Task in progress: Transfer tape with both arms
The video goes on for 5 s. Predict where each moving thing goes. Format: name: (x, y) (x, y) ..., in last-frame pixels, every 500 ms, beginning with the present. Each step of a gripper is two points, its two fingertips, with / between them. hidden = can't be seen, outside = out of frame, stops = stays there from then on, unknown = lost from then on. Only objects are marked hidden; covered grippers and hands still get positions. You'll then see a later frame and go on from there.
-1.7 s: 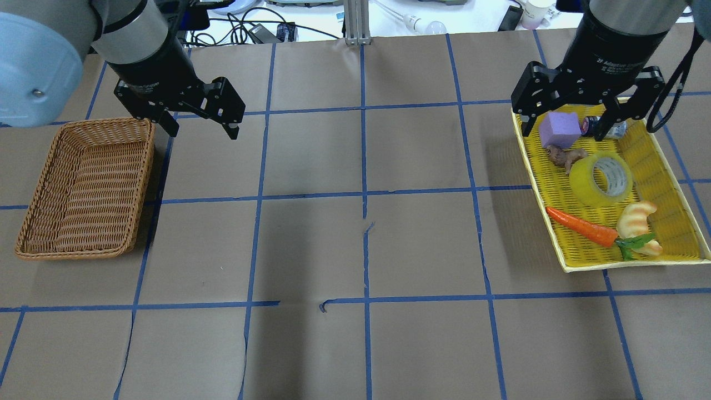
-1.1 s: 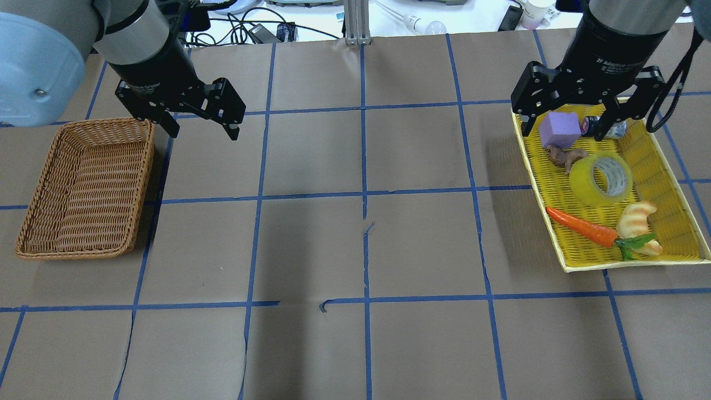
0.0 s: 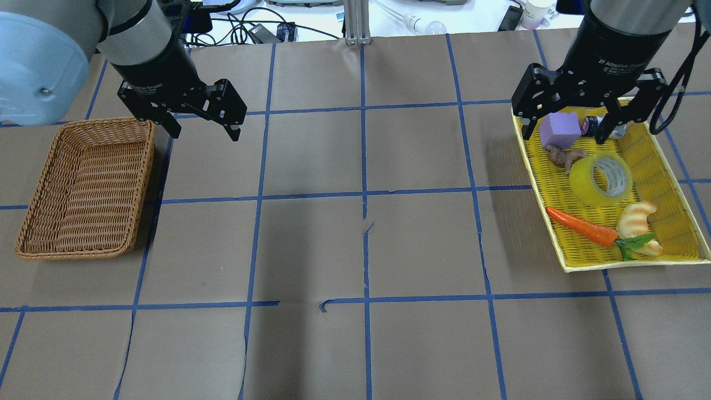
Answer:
yellow tape roll: (601, 179) (601, 179) (601, 179) (601, 179) (601, 179) (601, 179) (601, 179) (602, 178) (604, 177) (608, 169) (565, 157)
robot's right gripper: (527, 136)/(594, 140) (528, 135)/(595, 140) (526, 140)/(590, 144) (540, 130)/(603, 135) (580, 124)/(635, 134) (580, 144)/(627, 155) (576, 158)/(620, 171) (565, 160)/(603, 174) (577, 168)/(587, 172) (582, 159)/(592, 162) (538, 145)/(548, 148)

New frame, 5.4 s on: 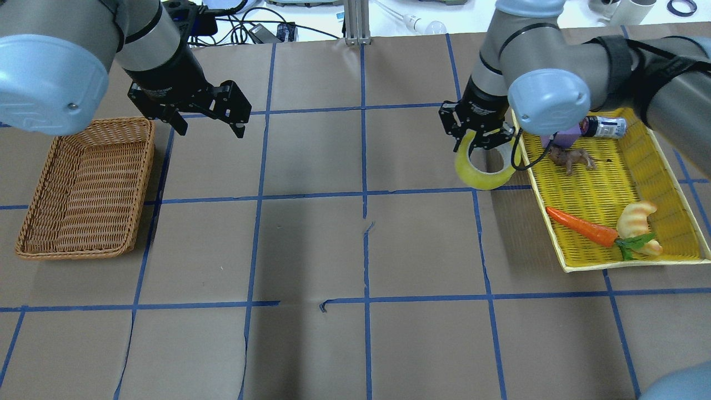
yellow tape roll: (487, 160) (414, 190) (369, 215) (343, 233) (335, 239) stops
robot's left gripper: (187, 131)/(240, 132) (188, 131)/(240, 133) (188, 131)/(240, 133) (188, 131)/(240, 133) (188, 131)/(241, 133) (188, 130)/(240, 131) (192, 133)/(245, 134) (230, 163)/(277, 160) (261, 208)/(303, 207) (276, 221)/(315, 221) (289, 227)/(326, 227)
robot's right gripper: (457, 150)/(467, 154) (384, 178)/(394, 183) (340, 205)/(348, 210) (321, 219)/(328, 225) (312, 226)/(321, 233) (306, 202)/(338, 224) (361, 165)/(399, 184) (454, 137)/(499, 149) (500, 127)/(553, 135) (511, 112)/(569, 118) (499, 113)/(556, 119)

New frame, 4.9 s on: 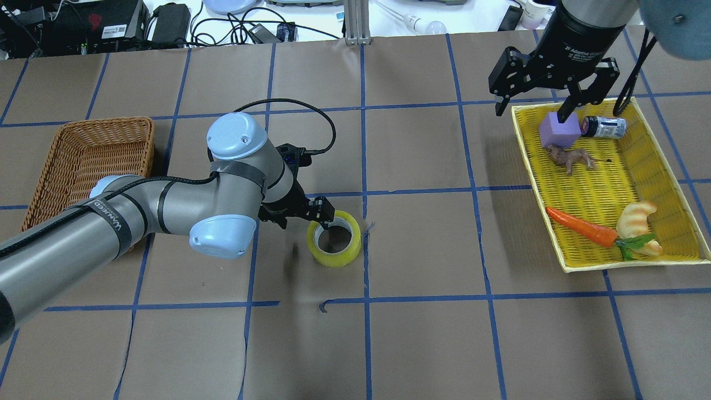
yellow tape roll: (334, 238) (329, 233) (291, 214) (248, 192) (151, 181) (70, 200) (80, 196) (98, 197) stops
robot's left gripper: (287, 225)/(325, 225) (300, 235)/(320, 234) (296, 226)/(306, 226) (226, 193)/(235, 194) (128, 180)/(137, 182) (55, 197)/(63, 199) (61, 188)/(69, 191) (84, 192)/(92, 195) (45, 160)/(76, 171) (55, 135)/(98, 145) (120, 136)/(166, 137)

